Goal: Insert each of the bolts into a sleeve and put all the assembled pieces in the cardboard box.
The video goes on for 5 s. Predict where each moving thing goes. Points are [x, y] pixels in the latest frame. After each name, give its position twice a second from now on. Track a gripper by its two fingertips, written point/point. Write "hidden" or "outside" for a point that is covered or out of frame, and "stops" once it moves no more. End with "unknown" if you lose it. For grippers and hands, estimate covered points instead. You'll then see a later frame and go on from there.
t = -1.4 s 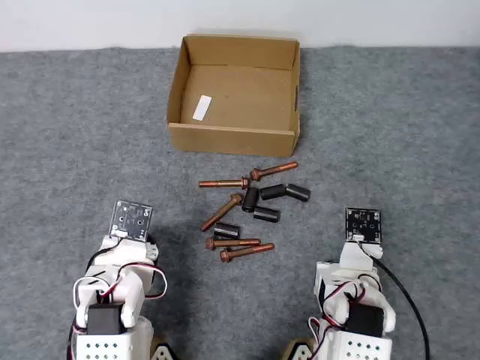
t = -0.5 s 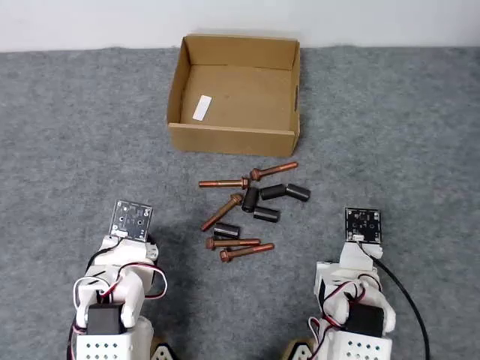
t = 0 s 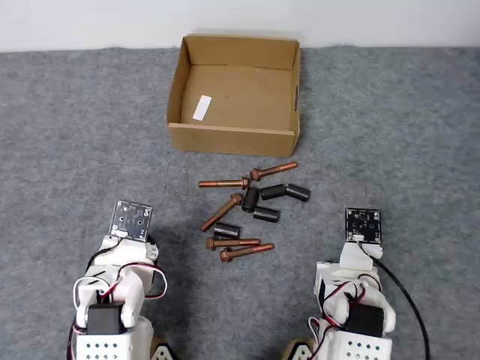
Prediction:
black sleeve: [298, 193] [298, 193] [298, 193] [298, 193] [298, 193] [298, 193] hidden hidden [299, 198] [312, 200] [346, 215]
right gripper: [333, 270]/[340, 270] [333, 267]/[340, 267] [333, 264]/[340, 264] [329, 249]/[337, 248] [328, 223]/[340, 217] [317, 202]/[332, 189] [293, 198]/[310, 181] [291, 201]/[305, 185] [293, 203]/[303, 189] [305, 203]/[317, 193] [337, 214]/[354, 213]

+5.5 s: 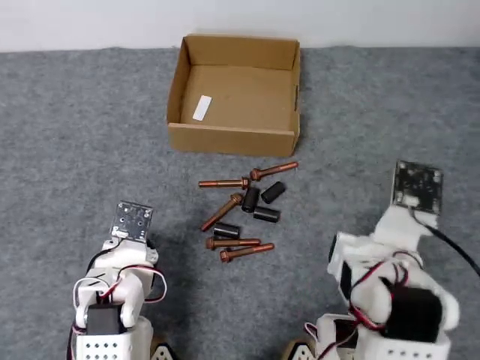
black sleeve: hidden hidden hidden hidden hidden hidden hidden hidden [363, 246] [333, 249] [276, 250]
copper bolt: [225, 183] [225, 183] [225, 183] [225, 183] [225, 183] [225, 183] hidden hidden hidden [171, 218] [172, 216]
left gripper: [139, 249]/[145, 250] [127, 235]/[137, 236] [127, 202]/[143, 207] [185, 182]/[197, 199] [212, 161]/[219, 182] [229, 172]/[233, 190] [230, 176]/[233, 187] [217, 161]/[222, 168] [185, 179]/[194, 185] [166, 209]/[180, 212] [163, 211]/[179, 214]
right gripper: [348, 247]/[365, 251] [354, 247]/[371, 253] [355, 249]/[372, 254] [355, 249]/[372, 254] [355, 249]/[372, 254] [355, 249]/[372, 254] [355, 249]/[372, 254] [354, 244]/[372, 248] [353, 241]/[373, 245] [322, 245]/[343, 245] [266, 248]/[286, 242]

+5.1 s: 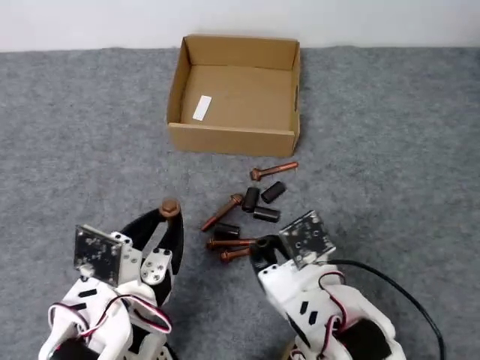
black sleeve: [263, 250] [246, 252] [236, 251] [232, 249] [228, 247] [228, 247] [238, 242] [253, 231] hidden hidden hidden
copper bolt: [173, 216] [192, 213] [209, 215] [217, 224] [218, 235] [223, 241] [236, 237] [262, 201] [270, 135] [263, 96] hidden
left gripper: [163, 211]/[179, 214] [180, 205]/[197, 207] [196, 205]/[214, 207] [205, 215]/[222, 218] [208, 228]/[225, 232] [207, 228]/[232, 241] [191, 227]/[216, 242] [150, 228]/[168, 234] [125, 235]/[137, 235] stops
right gripper: [253, 249]/[273, 241] [235, 253]/[254, 241] [225, 253]/[242, 239] [221, 252]/[236, 235] [219, 251]/[230, 232] [219, 252]/[229, 230] [229, 245]/[242, 224] [251, 202]/[270, 189] [259, 129]/[280, 127] [256, 95]/[275, 93] [259, 111]/[279, 108]

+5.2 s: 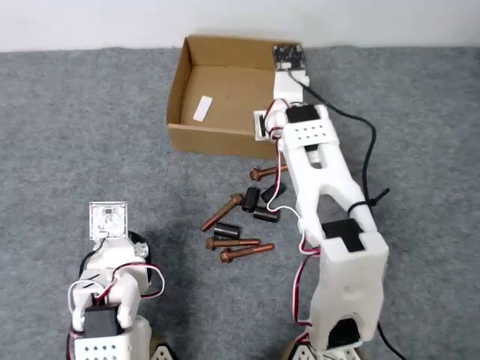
black sleeve: [266, 214] [266, 214] [266, 214] [266, 214] [266, 214] [260, 218] hidden hidden [350, 241] stops
left gripper: [124, 236]/[134, 236] [124, 236]/[134, 236] [124, 236]/[134, 236] [124, 236]/[134, 236] [124, 236]/[134, 236] [124, 236]/[134, 236] [120, 234]/[131, 233] [117, 225]/[129, 225] [122, 210]/[140, 212] [167, 194]/[185, 202] [205, 196]/[221, 209]
right gripper: [260, 117]/[281, 113] [254, 142]/[277, 134] [261, 201]/[279, 188] [261, 213]/[275, 198] [258, 220]/[269, 205] [254, 226]/[263, 211] [271, 209]/[283, 199] [329, 233]/[347, 231] [338, 243]/[360, 246] [336, 243]/[359, 251] [336, 244]/[359, 251]

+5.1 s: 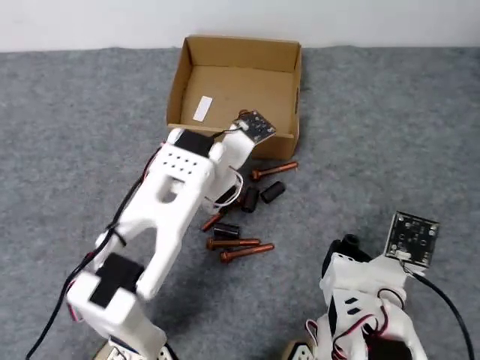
black sleeve: [349, 245] [349, 245] [349, 246] [349, 246] [349, 246] [320, 241] [283, 247] [245, 254] [241, 259] stops
copper bolt: [223, 211] [223, 211] [223, 210] [226, 188] [211, 212] [191, 219] [196, 218] [202, 218] [218, 227] [229, 236] [235, 243]
left gripper: [212, 196]/[228, 210] [220, 198]/[235, 211] [224, 201]/[233, 210] [228, 180]/[236, 187] [211, 202]/[221, 209] [183, 213]/[199, 218] [185, 209]/[202, 213] [187, 205]/[205, 207] [203, 214]/[221, 216] [216, 225]/[233, 229] [224, 237]/[242, 242]
right gripper: [336, 244]/[359, 251] [336, 244]/[359, 251] [335, 244]/[359, 252] [335, 245]/[359, 252] [335, 245]/[359, 252] [308, 241]/[330, 244] [273, 250]/[293, 246] [237, 259]/[256, 247] [232, 264]/[251, 251] stops

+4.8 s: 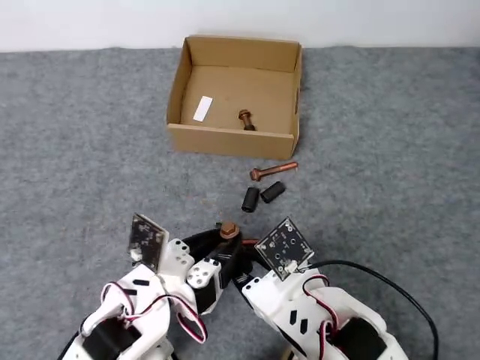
black sleeve: [241, 261] [241, 263] [246, 259] [272, 233] [275, 173] [261, 112] hidden hidden hidden hidden hidden
copper bolt: [233, 239] [237, 250] [244, 252] [272, 225] [275, 166] [262, 108] [268, 110] hidden hidden hidden hidden
left gripper: [223, 233]/[239, 237] [227, 241]/[247, 250] [219, 232]/[239, 255] [167, 225]/[180, 236] [138, 228]/[148, 228] [137, 234]/[147, 234] stops
right gripper: [233, 266]/[251, 253] [233, 267]/[251, 254] [237, 262]/[256, 250] [262, 231]/[282, 225] [265, 170]/[285, 167] [253, 112]/[272, 108] [261, 116]/[279, 112] [266, 121]/[288, 115] [268, 128]/[290, 124] [262, 169]/[284, 165] [259, 188]/[281, 184]

